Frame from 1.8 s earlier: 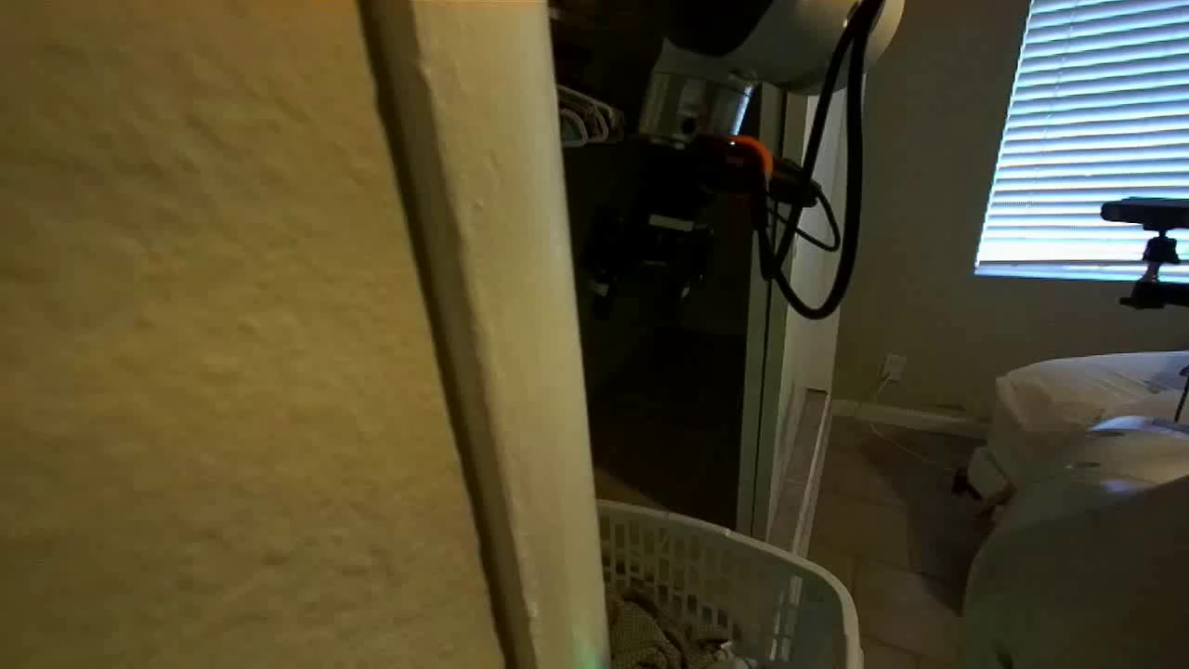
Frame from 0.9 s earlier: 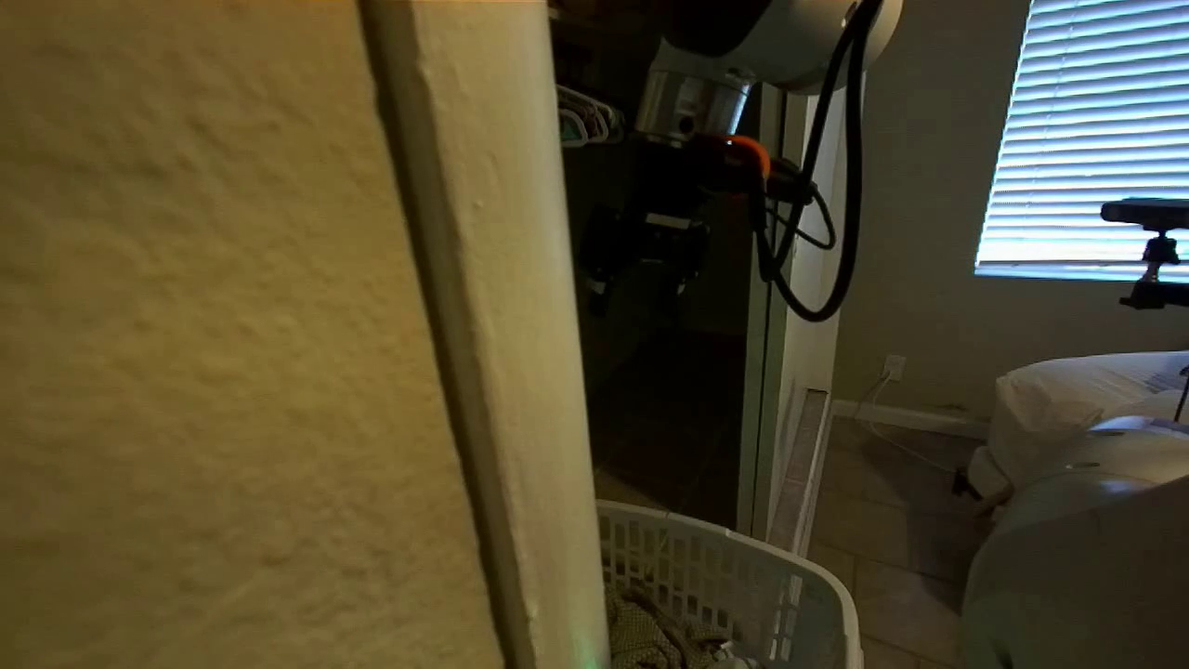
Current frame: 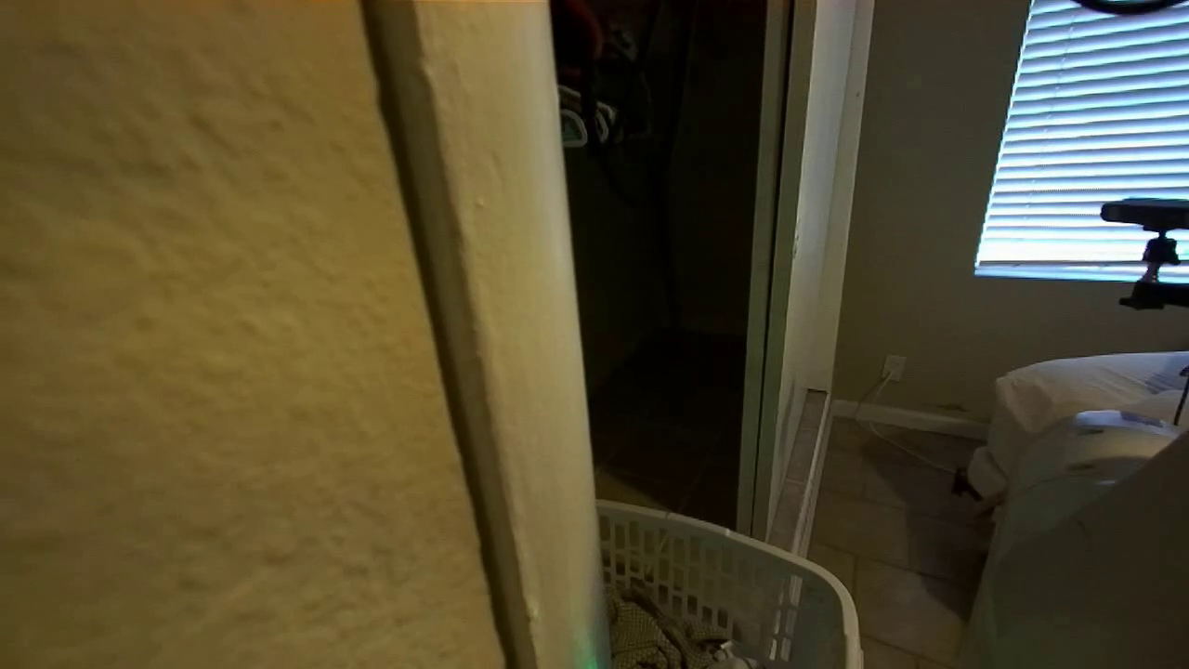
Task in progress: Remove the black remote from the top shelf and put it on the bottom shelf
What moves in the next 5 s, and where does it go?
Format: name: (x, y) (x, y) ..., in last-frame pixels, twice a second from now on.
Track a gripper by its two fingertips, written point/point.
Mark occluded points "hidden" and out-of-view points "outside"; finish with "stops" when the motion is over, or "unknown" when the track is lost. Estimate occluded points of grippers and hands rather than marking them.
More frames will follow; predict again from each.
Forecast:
black robot gripper: (394, 115)/(424, 134) (324, 77)/(340, 92) (290, 61)/(300, 75) (258, 47)/(263, 60) (239, 47)/(240, 60) (220, 48)/(218, 61) (201, 48)/(197, 61) (190, 54)/(186, 67) (176, 58)/(173, 71) (161, 64)/(157, 77) (155, 66)/(153, 77)

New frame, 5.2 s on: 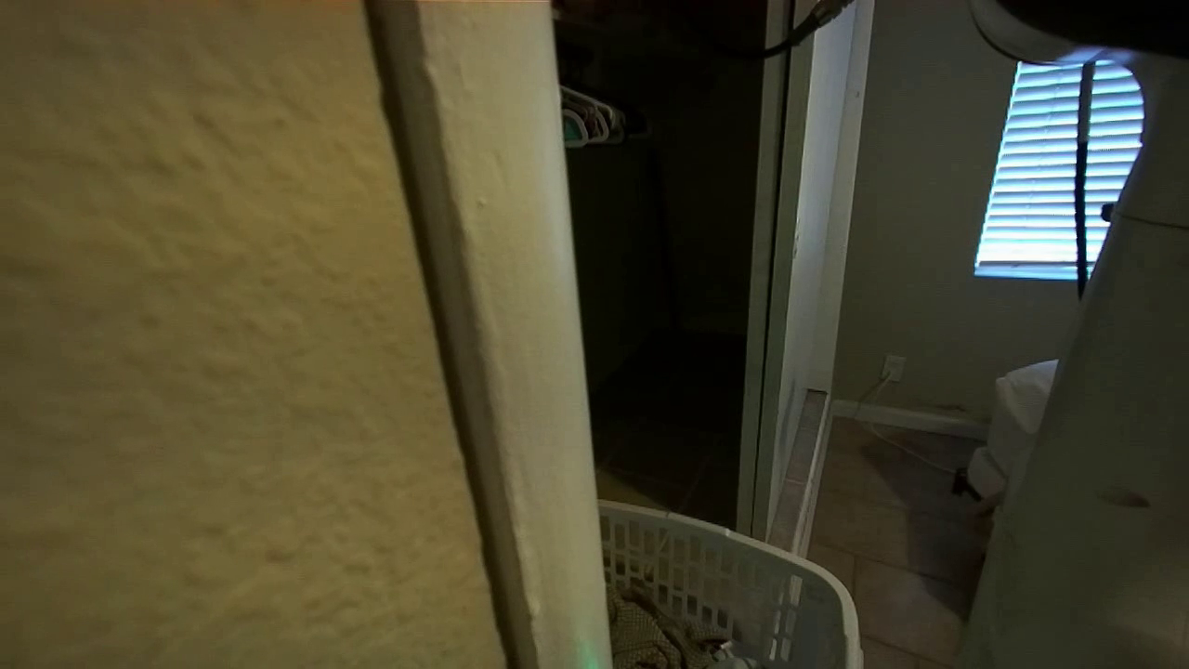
black robot gripper: (154, 67)/(152, 76) (154, 69)/(153, 74) (158, 65)/(156, 71) (228, 68)/(227, 74) (297, 71)/(298, 77) (357, 83)/(359, 88) (414, 98)/(418, 104) (458, 118)/(462, 123) (467, 124)/(471, 130) stops

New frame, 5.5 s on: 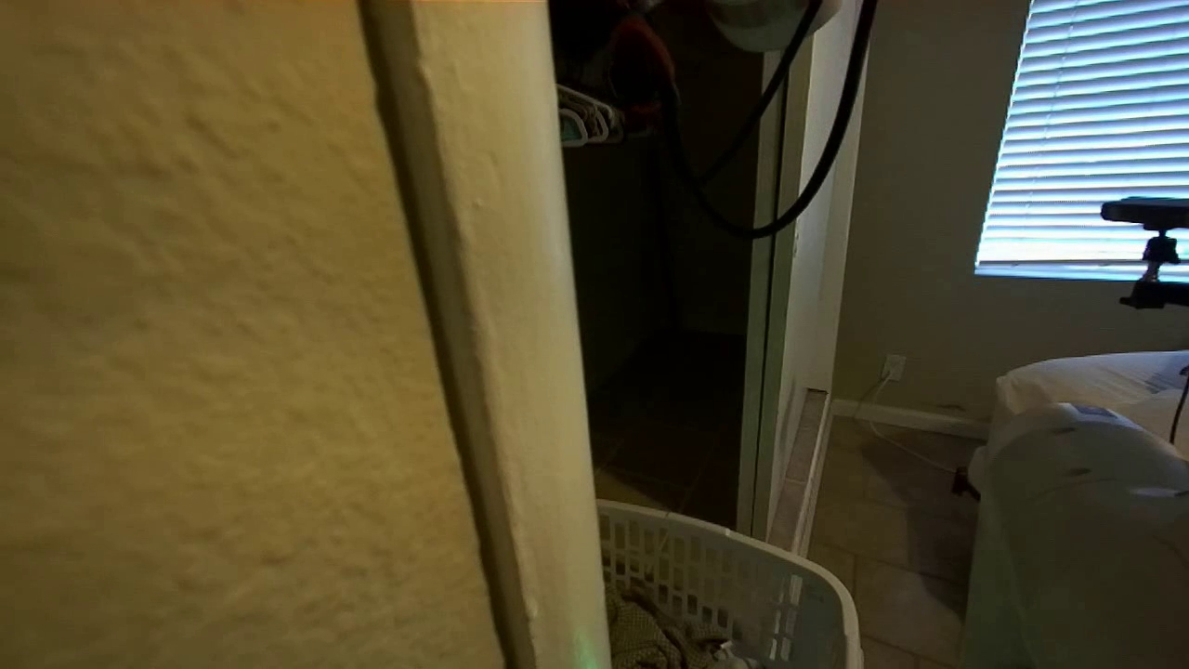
black robot gripper: (479, 121)/(483, 126) (507, 158)/(512, 164) (524, 186)/(529, 191) (489, 204)/(495, 210) (425, 212)/(431, 218) (336, 203)/(341, 208) (269, 191)/(273, 196) (206, 192)/(209, 197) (163, 203)/(166, 209) (141, 211)/(145, 217) (130, 214)/(134, 221)

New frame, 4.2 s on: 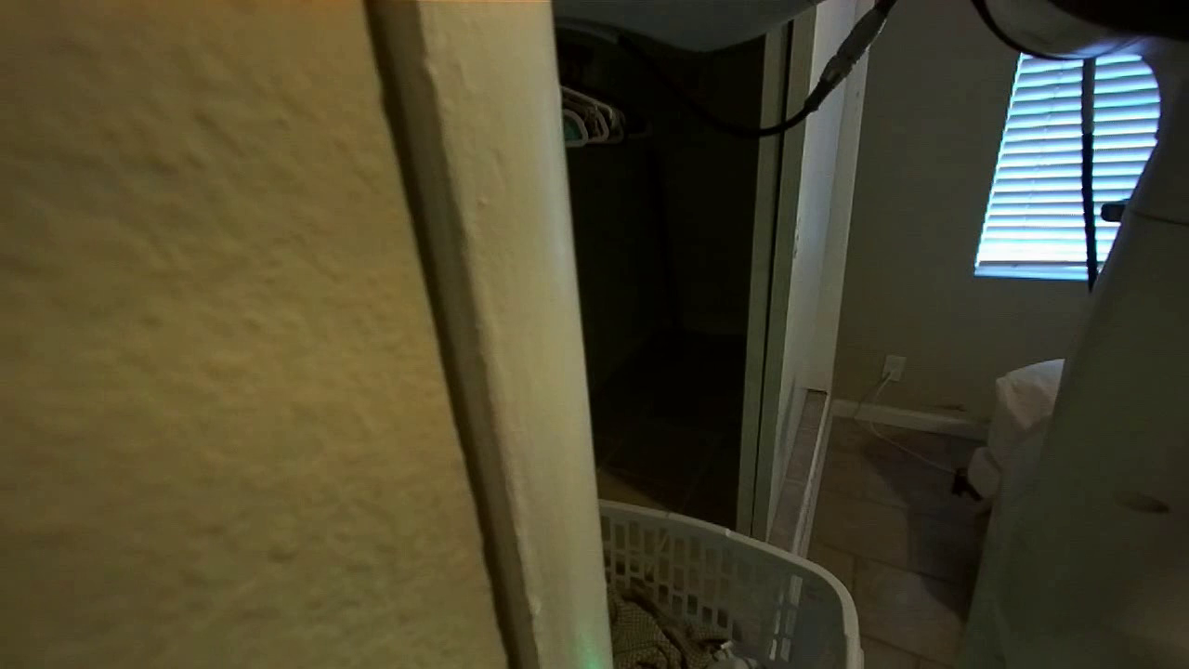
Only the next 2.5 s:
black robot gripper: (149, 208)/(152, 214) (136, 213)/(140, 219) (130, 210)/(136, 222) (172, 186)/(180, 204) (269, 158)/(282, 177) (325, 149)/(340, 167)

